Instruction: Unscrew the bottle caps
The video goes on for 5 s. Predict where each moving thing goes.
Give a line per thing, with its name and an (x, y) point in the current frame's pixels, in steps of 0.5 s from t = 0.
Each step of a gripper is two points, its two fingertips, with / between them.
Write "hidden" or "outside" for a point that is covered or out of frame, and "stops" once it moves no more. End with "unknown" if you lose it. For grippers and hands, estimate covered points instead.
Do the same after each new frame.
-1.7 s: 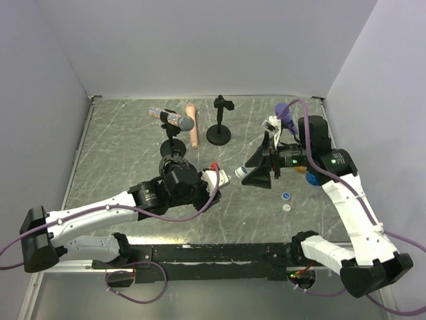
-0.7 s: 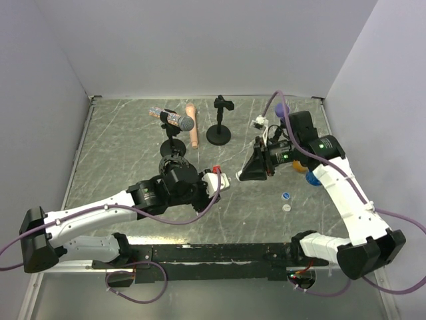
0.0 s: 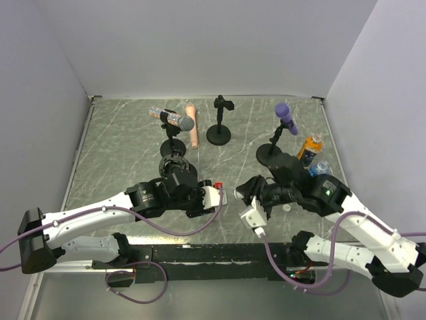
blue and white bottle cap: (239, 194) (239, 190) (239, 187) (239, 184) (240, 182) (240, 182) (240, 185) (240, 188) stops
robot's left gripper: (207, 195)/(209, 208) (206, 196)/(210, 209) (209, 197)/(213, 209) (212, 194)/(216, 206) (212, 194)/(217, 206) (213, 194)/(217, 206) (211, 203)/(213, 216) (212, 199)/(214, 211) stops
robot's right gripper: (241, 197)/(237, 190) (242, 204)/(241, 174) (236, 181)/(247, 177) (238, 185)/(244, 184) (236, 183)/(243, 181) (239, 183)/(242, 181) (239, 207)/(236, 198) (239, 210)/(231, 187) (239, 186)/(247, 172) (237, 191)/(243, 185) (239, 191)/(241, 187)

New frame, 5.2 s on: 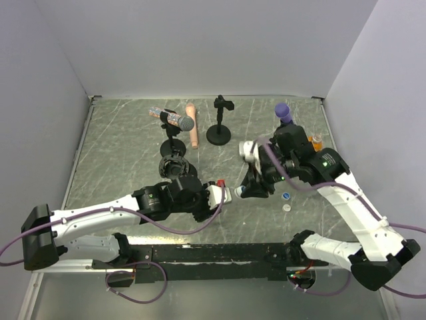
clear plastic bottle: (216, 198) (219, 201) (219, 199) (220, 199) (218, 198) (212, 196) (208, 192) (207, 189) (210, 190) (217, 194) (228, 196)
robot's left gripper: (215, 199)/(218, 212) (214, 203)/(216, 215) (217, 201)/(220, 213) (218, 200)/(221, 212) (216, 199)/(219, 212) (209, 198)/(213, 211) (209, 189)/(215, 202) (211, 188)/(217, 200) (214, 189)/(220, 201) (221, 196)/(225, 208) (233, 200)/(237, 212)
robot's right gripper: (241, 195)/(241, 187) (245, 201)/(240, 192) (245, 204)/(242, 185) (244, 197)/(243, 185) (254, 193)/(254, 184) (266, 211)/(266, 203) (264, 210)/(265, 203) (263, 209)/(264, 202) (261, 211)/(264, 200) (253, 201)/(253, 176) (243, 208)/(237, 183)

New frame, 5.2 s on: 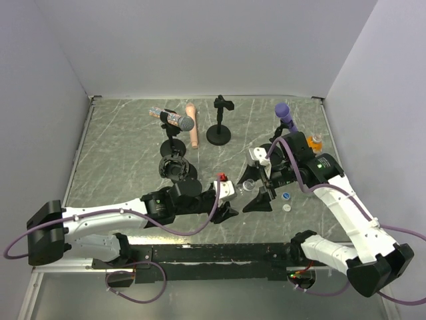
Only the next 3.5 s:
clear plastic bottle: (231, 197) (243, 190) hidden hidden hidden (302, 164) stops
robot's left gripper: (234, 200)/(238, 213) (230, 190)/(240, 213) (205, 176)/(220, 197) (202, 177)/(218, 198) (201, 179)/(217, 199) (201, 179)/(217, 199) (200, 176)/(216, 197) (154, 116)/(177, 121)
robot's right gripper: (242, 209)/(236, 187) (242, 200)/(240, 188) (282, 173)/(289, 165) (290, 164)/(299, 159) (288, 165)/(298, 160) (286, 167)/(300, 159) (291, 154)/(311, 141) (307, 131)/(335, 127)

